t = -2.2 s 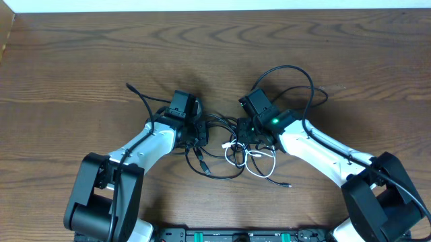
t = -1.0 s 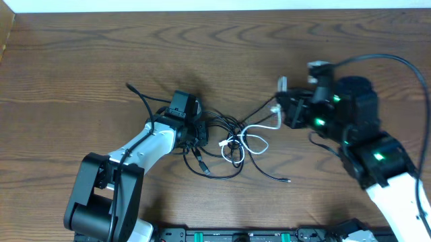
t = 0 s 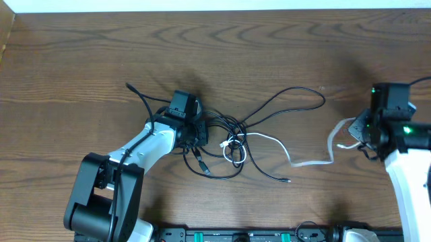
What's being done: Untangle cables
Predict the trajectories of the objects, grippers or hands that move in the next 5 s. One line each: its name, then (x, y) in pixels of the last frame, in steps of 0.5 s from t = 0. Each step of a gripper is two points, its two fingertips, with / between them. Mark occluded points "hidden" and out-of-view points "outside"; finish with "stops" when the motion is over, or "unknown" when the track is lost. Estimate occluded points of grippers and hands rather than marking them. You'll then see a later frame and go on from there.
white cable: (290, 148) (265, 148) (260, 157) (260, 157) (265, 154) (279, 147) (294, 141) (314, 140) (344, 136) (379, 105) (392, 101)
long coiled black cable: (229, 136) (229, 136) (229, 136) (229, 136) (229, 136) (231, 135) (232, 134) (235, 130) stops
short thin black cable: (250, 150) (250, 150) (249, 151) (249, 151) (250, 151) (251, 150) (254, 147) (259, 137) stops
robot's right gripper: (365, 130)/(369, 134) (340, 129)/(373, 147) (306, 120)/(330, 127) (263, 133)/(278, 127) (254, 138)/(258, 136) (279, 128)/(279, 128) (321, 126)/(321, 126) (353, 129)/(353, 129) (379, 123)/(379, 123) (414, 79)/(414, 79) (421, 62)/outside

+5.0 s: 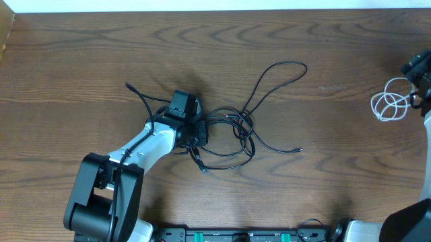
robot's left gripper: (198, 139)/(204, 138) (195, 138)/(207, 136) (194, 137)/(209, 135) (194, 137)/(209, 135) (187, 114)/(208, 111) (195, 127)/(217, 125) (205, 138)/(226, 138) (214, 143)/(231, 144) (213, 139)/(214, 139) (207, 129)/(220, 127) (210, 129)/(223, 127)
robot's right gripper: (421, 62)/outside (414, 71)/outside stops

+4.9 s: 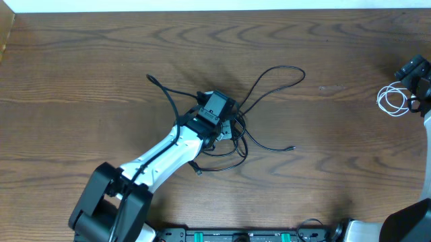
long coiled black cable: (230, 130) (230, 129) (231, 128) (233, 127) (233, 126) (233, 126) (232, 127) (226, 127) (222, 128) stops
short thin black cable: (251, 133) (251, 133) (251, 133) (251, 133) (251, 133) (251, 133) (250, 134) (247, 138) stops
robot's left gripper: (210, 128)/(223, 125) (209, 130)/(222, 128) (210, 124)/(223, 121) (211, 124)/(223, 122) (212, 113)/(224, 109) (215, 118)/(227, 114) (218, 122)/(226, 119) (222, 117)/(223, 117) (225, 122)/(236, 122) (231, 130)/(244, 134) (223, 121)/(237, 123)

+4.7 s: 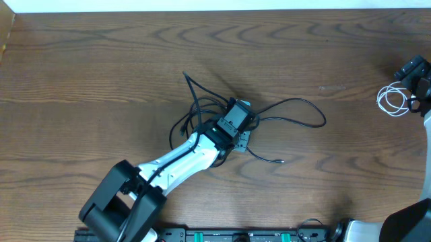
long coiled black cable: (222, 128) (221, 126) (217, 125) (232, 133) (243, 142) (248, 141) (246, 142) (248, 135) (252, 120) (256, 114) (255, 116)
short thin black cable: (244, 140) (243, 138) (240, 136) (254, 143) (261, 150) (261, 151) (260, 153) (260, 146) (263, 128) (267, 117) (265, 118)
robot's left gripper: (227, 130)/(241, 133) (222, 123)/(235, 124) (230, 122)/(231, 122) (250, 129)/(251, 129) (252, 130)/(253, 130) (252, 132)/(253, 132) (252, 132)/(252, 132) (253, 124)/(254, 125) (257, 94)/(258, 94) (258, 90)/(258, 90) (258, 90)/(258, 90)
robot's right gripper: (413, 71)/outside (413, 71)/outside (413, 71)/outside (413, 71)/outside (413, 71)/outside (413, 71)/outside (377, 74)/(402, 99) (342, 88)/(353, 100) (307, 99)/(310, 102) (274, 106)/(273, 105) (259, 106)/(260, 108)

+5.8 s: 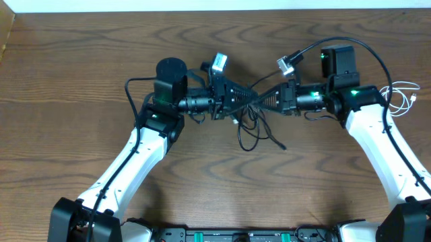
long coiled black cable: (255, 118) (249, 125) (242, 126) (236, 133) (238, 135) (239, 138) (240, 140) stops
short thin black cable: (263, 120) (269, 121) (265, 126) (256, 147) (252, 144) stops
robot's left gripper: (256, 96)/(257, 95) (238, 102)/(238, 101) (233, 97)/(234, 96) (237, 97)/(237, 97) (244, 101)/(244, 101) (246, 109)/(246, 110) (248, 111)/(248, 111) (248, 111)/(248, 111) (248, 111)/(248, 111) (248, 108)/(248, 107) (248, 106)/(248, 105)
robot's right gripper: (254, 102)/(254, 102) (261, 101)/(261, 101) (259, 125)/(259, 125) (250, 145)/(250, 145) (243, 145)/(253, 141) (253, 121)/(264, 118) (239, 111)/(250, 106) (243, 95)/(253, 93) (250, 106)/(261, 105) (235, 116)/(244, 111) (229, 101)/(236, 95)

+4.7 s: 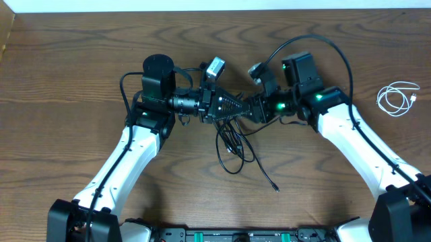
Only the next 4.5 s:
long coiled black cable: (236, 140) (236, 140) (235, 139) (239, 138) (243, 139) (244, 143) (245, 148) (245, 155) stops
short thin black cable: (251, 146) (251, 146) (252, 146) (265, 142) (278, 137) (283, 134) stops
robot's left gripper: (248, 107)/(248, 106) (248, 105)/(248, 104) (248, 105)/(248, 104) (248, 104)/(248, 103) (247, 107)/(248, 107) (247, 112)/(247, 112) (247, 114)/(248, 113) (257, 127)/(262, 123) (250, 127)/(259, 120) (228, 125)/(244, 118)
robot's right gripper: (235, 110)/(243, 105) (229, 101)/(237, 95) (219, 99)/(229, 94) (253, 76)/(253, 76) (284, 54)/(284, 54) (299, 74)/(299, 74) (305, 113)/(305, 113) (307, 127)/(307, 127) (308, 140)/(308, 140) (303, 145)/(303, 145)

